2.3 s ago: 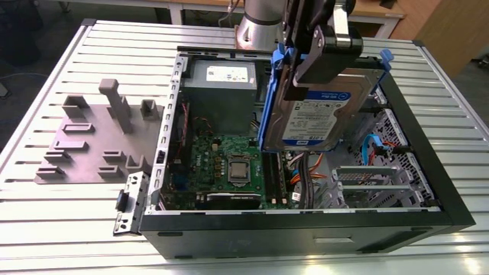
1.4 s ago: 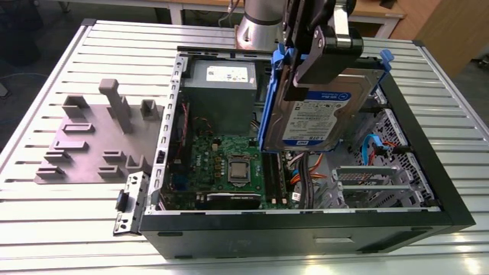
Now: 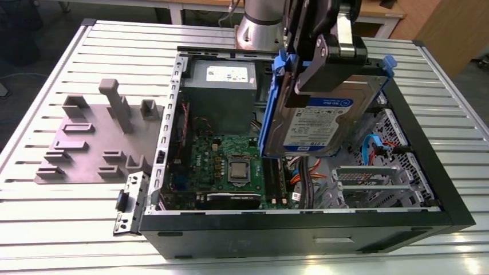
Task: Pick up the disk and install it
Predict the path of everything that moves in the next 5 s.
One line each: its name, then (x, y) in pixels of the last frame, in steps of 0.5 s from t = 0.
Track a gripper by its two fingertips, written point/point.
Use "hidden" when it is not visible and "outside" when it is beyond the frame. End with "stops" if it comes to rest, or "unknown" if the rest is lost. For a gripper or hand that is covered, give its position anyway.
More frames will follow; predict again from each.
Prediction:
hard drive in blue caddy: (319, 112) (326, 112) (332, 113) (334, 119) (341, 124) (349, 126) (351, 129) (353, 130) (355, 130) (363, 131) (370, 132)
gripper: (291, 84)/(295, 102) (300, 86)/(305, 103) (304, 87)/(309, 104) (306, 93)/(311, 111) (315, 96)/(321, 114) (323, 99)/(329, 117) (325, 103)/(331, 122) (325, 104)/(331, 122) (328, 104)/(334, 122) (336, 104)/(343, 123) (344, 105)/(352, 124)

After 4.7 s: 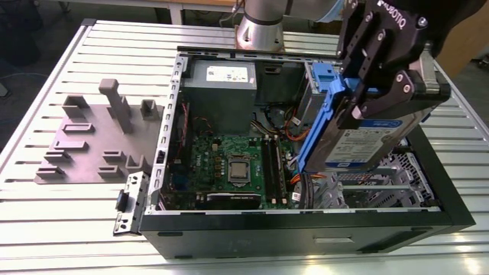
hard drive in blue caddy: (366, 131) (372, 133) (378, 135) (384, 138) (390, 139) (393, 140) (393, 140) (397, 140) (400, 141) (403, 141) (406, 142)
gripper: (340, 105)/(347, 123) (347, 106)/(354, 124) (352, 109)/(360, 128) (359, 113)/(367, 131) (367, 114)/(376, 132) (368, 114)/(377, 133) (369, 114)/(377, 133) (371, 114)/(380, 133) (375, 115)/(384, 133) (380, 115)/(389, 134) (384, 117)/(393, 135)

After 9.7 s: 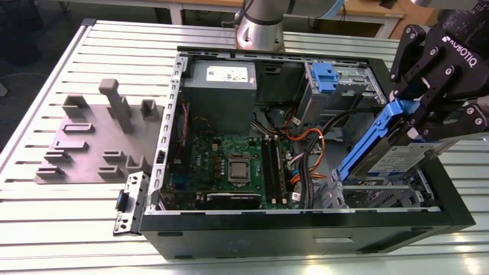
hard drive in blue caddy: (410, 146) (408, 147) (407, 148) (406, 149) (405, 150) (404, 151) (403, 151) (403, 151) (403, 152) (374, 173) (356, 186)
gripper: (388, 122)/(397, 140) (387, 124)/(396, 142) (386, 126)/(395, 144) (385, 128)/(393, 146) (384, 130)/(392, 148) (383, 131)/(391, 149) (382, 132)/(390, 150) (382, 132)/(390, 150) (382, 132)/(390, 151) (380, 128)/(393, 155) (377, 133)/(389, 159)

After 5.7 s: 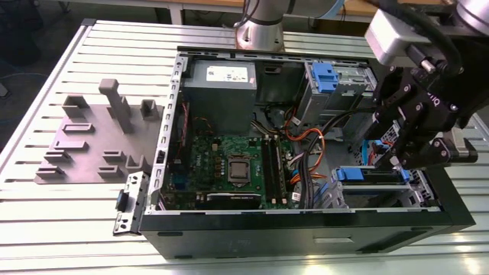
gripper: (373, 138)/(384, 165) (369, 142)/(380, 168) (366, 146)/(376, 172) (363, 150)/(373, 175) (361, 153)/(370, 178) (359, 161)/(365, 176) (361, 169)/(362, 170) stops

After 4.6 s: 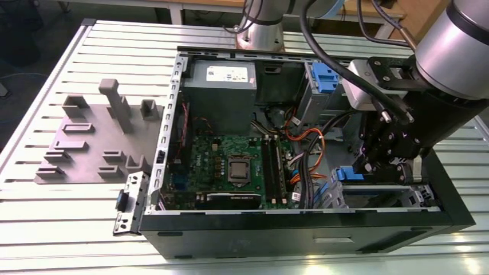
gripper: (361, 170)/(361, 170) (363, 170)/(363, 170) (364, 170)/(364, 170) (364, 170)/(364, 170) (366, 170)/(366, 170) (371, 170)/(371, 170) (376, 170)/(376, 170) (382, 170)/(382, 170) (388, 170)/(389, 170) (391, 169)/(391, 170) (393, 167)/(393, 168)

